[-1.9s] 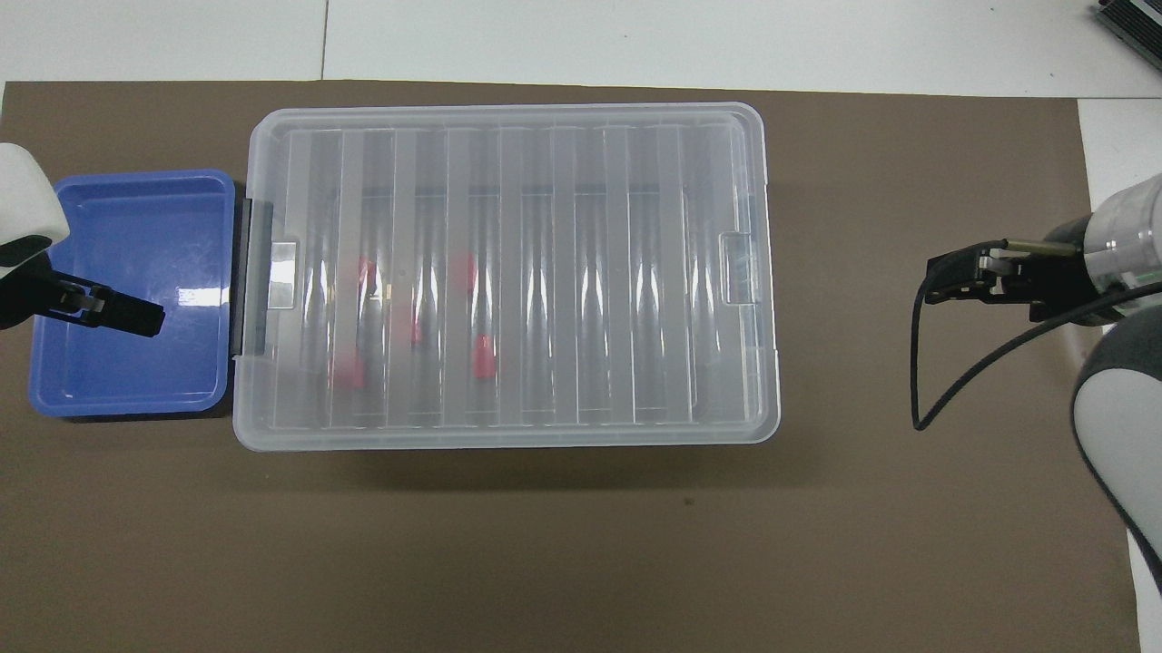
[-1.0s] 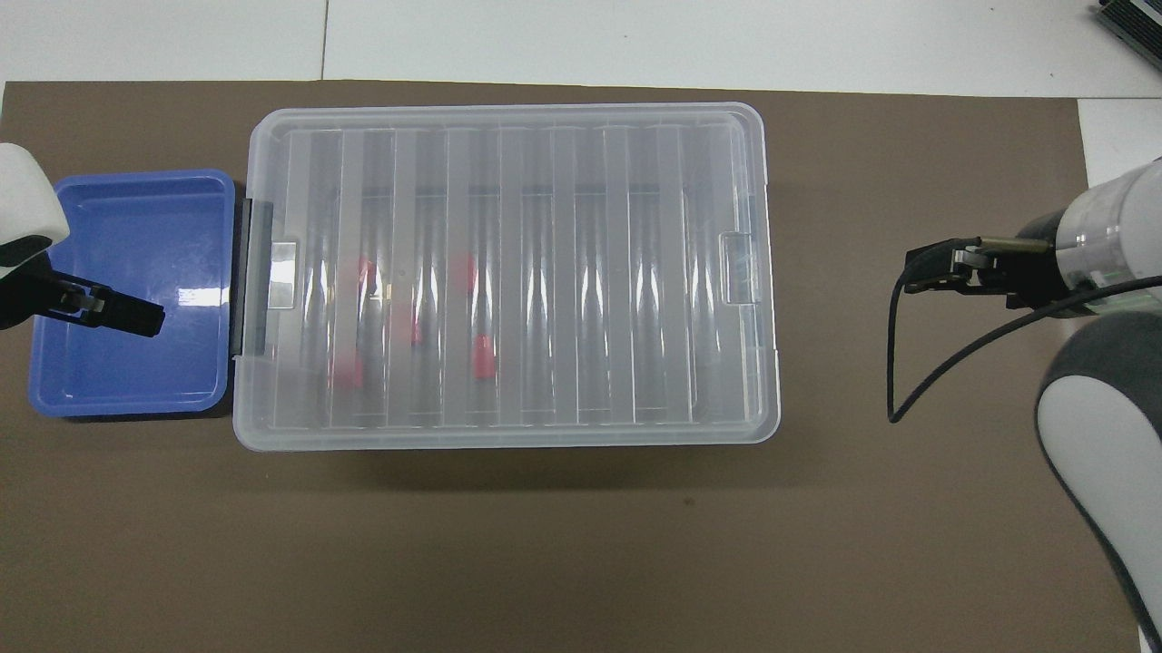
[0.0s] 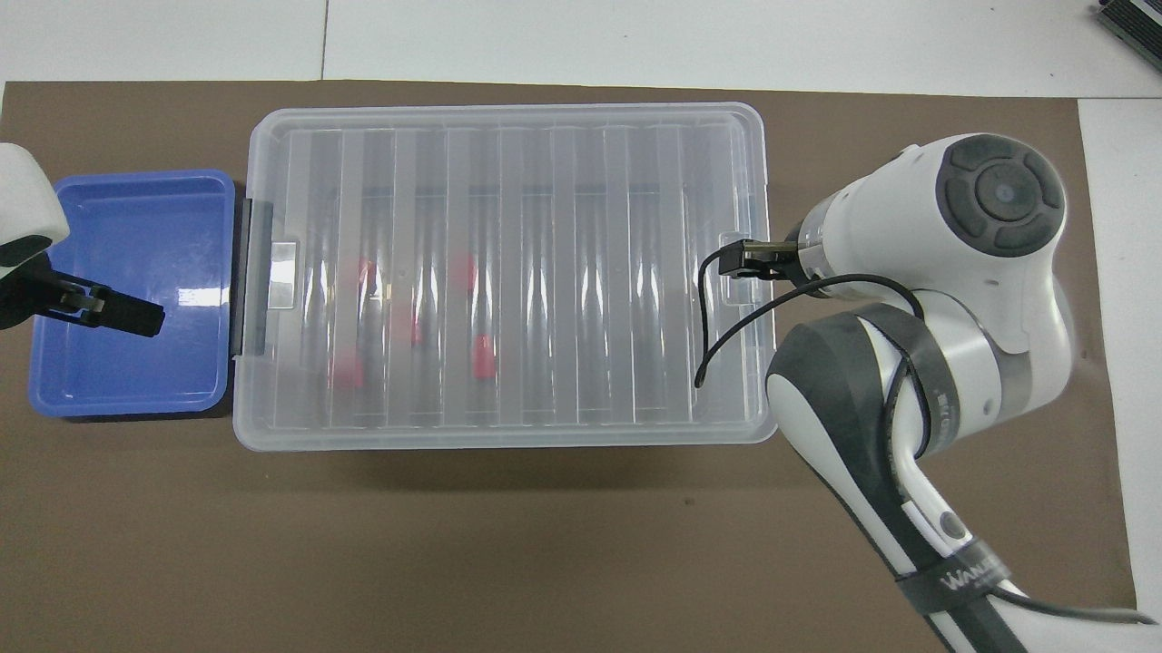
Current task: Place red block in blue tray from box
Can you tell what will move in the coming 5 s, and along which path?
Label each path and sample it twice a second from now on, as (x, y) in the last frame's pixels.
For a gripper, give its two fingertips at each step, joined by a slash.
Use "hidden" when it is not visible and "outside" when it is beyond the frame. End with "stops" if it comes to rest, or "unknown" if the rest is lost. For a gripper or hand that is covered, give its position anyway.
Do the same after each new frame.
clear plastic box lid: (508, 274) (510, 274) (556, 274) (640, 274) (677, 274) (701, 274) stops
robot's left gripper: (150, 319)/(54, 296) (150, 319)/(54, 296) (149, 319)/(53, 295) (152, 323)/(55, 298) (236, 296)/(138, 302) (363, 297)/(283, 302) (410, 304)/(341, 318) (430, 317)/(370, 336) (436, 325)/(380, 346) (438, 324)/(386, 343) (425, 329)/(403, 336)
robot's right gripper: (818, 276)/(740, 271) (839, 295)/(761, 296) (887, 288)/(809, 298) (961, 277)/(887, 302) (1004, 276)/(932, 305) (1017, 277)/(945, 306) (1014, 266)/(937, 295) (999, 243)/(907, 247) (1042, 282)/(940, 273) (1028, 309)/(928, 298) (1028, 308)/(929, 301)

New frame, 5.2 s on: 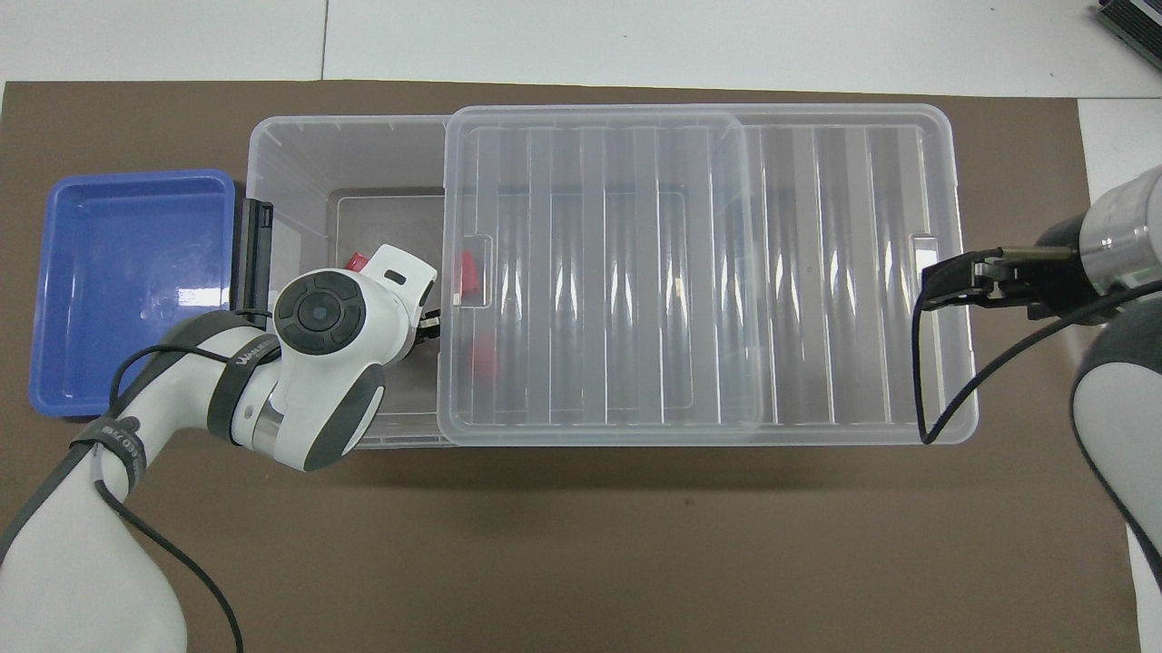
clear plastic box lid: (703, 274) (703, 274) (703, 274) (703, 274) (703, 274) (703, 274) (694, 274) (645, 274) (582, 276) (537, 276) (513, 277)
red block: hidden (234, 287) (169, 285) (74, 287) (114, 300) (136, 295) (149, 294) stops
robot's left gripper: (417, 332)/(395, 339) (354, 322)/(325, 328) (114, 296)/(80, 295) (87, 311)/(58, 311) (130, 320)/(104, 321) (152, 313)/(127, 314) (161, 311)/(137, 312) (174, 311)/(124, 311) (92, 281)/(25, 281) (104, 280)/(8, 274) (111, 292)/(16, 286)
robot's right gripper: (1030, 309)/(932, 301) (1034, 309)/(935, 301) (1030, 299)/(933, 290) (1015, 288)/(961, 280) (1012, 270)/(1011, 270) (1000, 264)/(999, 264) (967, 263)/(966, 263) (903, 268)/(903, 268) (844, 282)/(843, 282) (803, 292)/(803, 292) (779, 300)/(778, 300)

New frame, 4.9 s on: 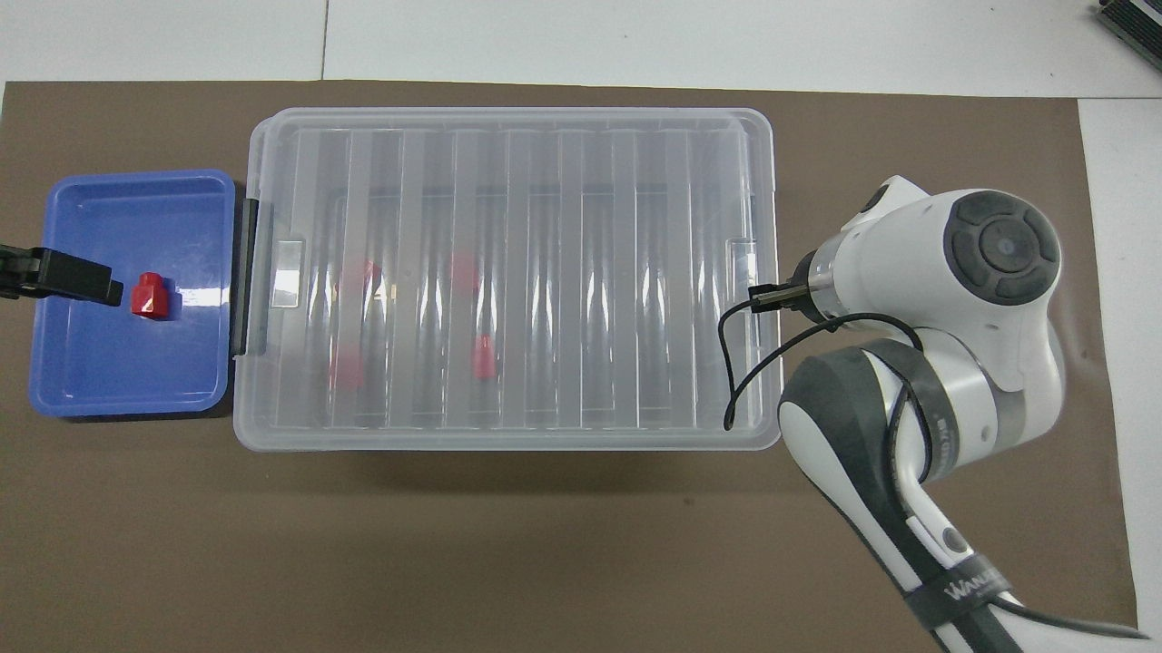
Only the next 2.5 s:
robot's left gripper: (107, 292)/(12, 286) (194, 296)/(101, 286) (192, 292)/(100, 283) (201, 280)/(110, 271) (195, 276)/(103, 267) (187, 278)/(94, 269)
robot's right gripper: (783, 299)/(782, 299) (782, 298)/(781, 298) (811, 269)/(811, 269) (906, 271)/(864, 270) (1024, 319)/(924, 315) (1068, 309)/(964, 300)

